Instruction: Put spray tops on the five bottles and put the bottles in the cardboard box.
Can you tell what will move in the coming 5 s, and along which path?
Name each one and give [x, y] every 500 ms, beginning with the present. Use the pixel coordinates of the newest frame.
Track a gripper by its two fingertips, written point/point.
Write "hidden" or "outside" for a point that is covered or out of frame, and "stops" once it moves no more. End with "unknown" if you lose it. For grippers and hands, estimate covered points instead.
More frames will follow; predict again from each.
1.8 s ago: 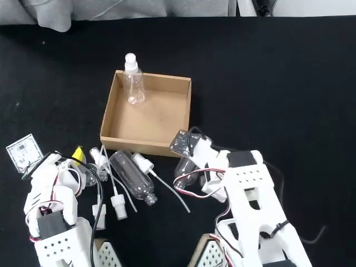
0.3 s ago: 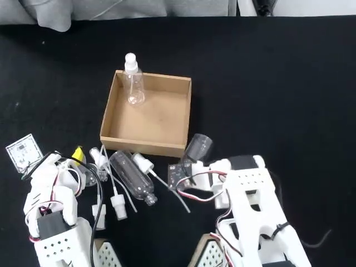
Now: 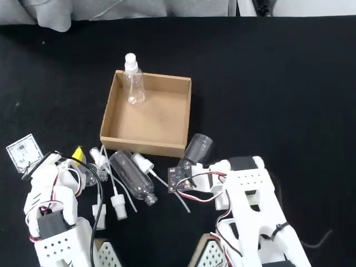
clear plastic bottle: hidden hidden [214, 184] [214, 184] [214, 182] [217, 174] [214, 164] [211, 155] [217, 149] [219, 146] [220, 144]
left gripper: [80, 146]/[77, 150] [80, 146]/[77, 150] [80, 146]/[77, 150] [80, 146]/[77, 150] [80, 146]/[77, 150] [80, 146]/[77, 150] [80, 146]/[77, 150] [81, 146]/[78, 149] [91, 141]/[88, 145] [99, 145]/[90, 151] [101, 145]/[87, 155]
right gripper: [212, 196]/[220, 169] [212, 196]/[220, 169] [213, 196]/[221, 172] [212, 195]/[221, 172] [208, 192]/[223, 172] [207, 181]/[226, 165] [202, 169]/[223, 155] [198, 158]/[220, 145] [205, 150]/[229, 141] [207, 147]/[231, 139] [208, 146]/[232, 138]

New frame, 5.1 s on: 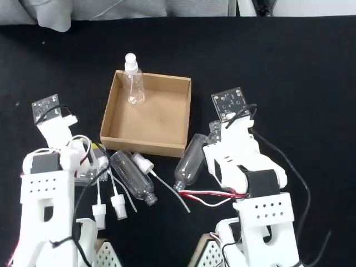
clear plastic bottle: [220, 144] [220, 144] [220, 144] [220, 144] [220, 144] [220, 144] [220, 145] [220, 145] [219, 146] [215, 148] [213, 148]
white spray top: [105, 166] [105, 166] [105, 166] [105, 166] [106, 169] [106, 170] [105, 170] [103, 168] [99, 162] [92, 154] [86, 146]
cardboard box: [147, 113] [147, 113] [147, 113] [147, 113] [152, 112] stops
white spray top: [116, 196] [116, 196] [116, 196] [116, 196] [117, 196] [116, 196] [107, 201] [107, 201] [107, 202] stops
white spray top: [100, 204] [100, 204] [100, 204] [100, 204] [97, 206] [96, 207] [94, 208] [94, 208] [94, 208] stops
clear plastic bottle: [76, 175] [76, 175] [76, 175] [76, 175] [76, 177] [76, 178] [76, 179] [75, 179] [75, 182] stops
left gripper: [100, 145]/[85, 155] [97, 136]/[82, 153] [99, 134]/[84, 152] [102, 134]/[86, 153] [112, 138]/[92, 158] [114, 140]/[94, 160] [117, 140]/[96, 160] [114, 138]/[93, 158] [104, 139]/[89, 152] [93, 130]/[81, 142] [83, 118]/[74, 128]
right gripper: [207, 146]/[231, 138] [207, 146]/[231, 138] [207, 146]/[231, 138] [207, 146]/[231, 138] [207, 146]/[231, 138] [207, 146]/[231, 138] [207, 147]/[231, 139] [207, 147]/[231, 139] [207, 148]/[231, 140] [203, 149]/[227, 141] [201, 150]/[224, 141]

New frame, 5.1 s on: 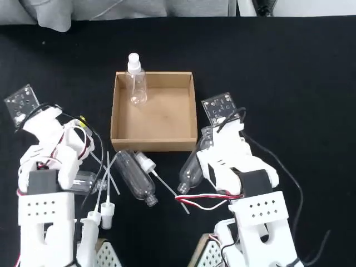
clear plastic bottle: [213, 148] [213, 148] [213, 148] [204, 149] [195, 149] [187, 143] [182, 147] [169, 156] [165, 159] [161, 163] [159, 164]
white spray top: [85, 145] [81, 132] [72, 117] [56, 117] [41, 117] [41, 117] [45, 116] [60, 117] [73, 120] [86, 124] [92, 126]
white spray top: [107, 205] [120, 206] [110, 202] stops
left gripper: [82, 116]/[73, 126] [75, 105]/[65, 110] [62, 87]/[51, 93] [40, 93]/[29, 99] [18, 98]/[8, 105] [17, 99]/[7, 105] [20, 99]/[10, 104] [36, 97]/[27, 103] [51, 99]/[41, 104] [65, 100]/[55, 105] [71, 101]/[62, 106]
right gripper: [201, 150]/[224, 141] [201, 150]/[224, 141] [201, 150]/[224, 141] [187, 148]/[212, 135] [174, 147]/[199, 129] [166, 140]/[192, 123] [163, 145]/[187, 128] [151, 157]/[172, 137] [147, 162]/[168, 141] [144, 167]/[164, 146] [143, 169]/[162, 147]

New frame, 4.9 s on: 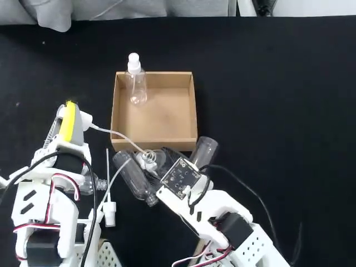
white spray top: [91, 125] [94, 127] [100, 131] [112, 134] [123, 138] [132, 142] [138, 146] [141, 148] [142, 149] stops
left gripper: [71, 101]/[61, 106] [75, 102]/[65, 107] [83, 105]/[74, 110] [99, 110]/[89, 113] [114, 114]/[104, 116] [127, 119]/[116, 120] [136, 123]/[125, 126] [147, 126]/[128, 130] [160, 129]/[129, 133] [161, 125]/[131, 132] [164, 126]/[133, 132]

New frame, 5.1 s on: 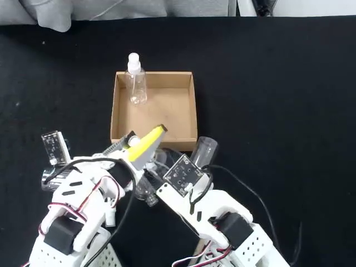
clear plastic bottle: [161, 163] [166, 160] [171, 156] [169, 156] [166, 158] [163, 160] [163, 162] [163, 163] [164, 168] [166, 174] [170, 169]
white spray top: [145, 150] [153, 143] [161, 135] [160, 135] [153, 139] [153, 146] [159, 152] [158, 153] [158, 156] [159, 159] [165, 154]
left gripper: [164, 126]/[133, 132] [144, 116]/[115, 127] [124, 106]/[97, 122] [122, 106]/[94, 122] [126, 108]/[96, 124] [143, 121]/[113, 132] [154, 131]/[122, 138] [141, 123]/[107, 134] [102, 121]/[81, 130] [57, 121]/[53, 126] [61, 131]/[58, 135]
right gripper: [143, 169]/[164, 148] [148, 161]/[170, 142] [153, 154]/[176, 136] [151, 152]/[174, 134] [147, 157]/[168, 137] [144, 161]/[165, 141] [145, 162]/[166, 143] [145, 163]/[166, 144] [147, 167]/[167, 148] [149, 171]/[169, 152] [153, 166]/[175, 149]

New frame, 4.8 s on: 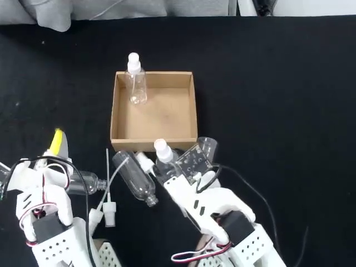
clear plastic bottle: [170, 169] [170, 169] [169, 162] [170, 148] [166, 133] [152, 122] [137, 112] [126, 107] [125, 107] [131, 107] [130, 108]
white spray top: [165, 154] [165, 154] [164, 149] [168, 140] [166, 126] [151, 111] [131, 100] [120, 93] [122, 92] [128, 92] [127, 92]
left gripper: [58, 129]/[56, 133] [65, 135]/[62, 139] [79, 137]/[76, 141] [81, 135]/[78, 139] stops
right gripper: [153, 166]/[175, 149] [153, 166]/[175, 149] [151, 160]/[173, 142] [152, 149]/[174, 129] [147, 133]/[172, 113] [134, 121]/[160, 100] [117, 111]/[140, 91] [108, 105]/[132, 87] [107, 103]/[134, 90] [114, 101]/[140, 91] [114, 102]/[139, 92]

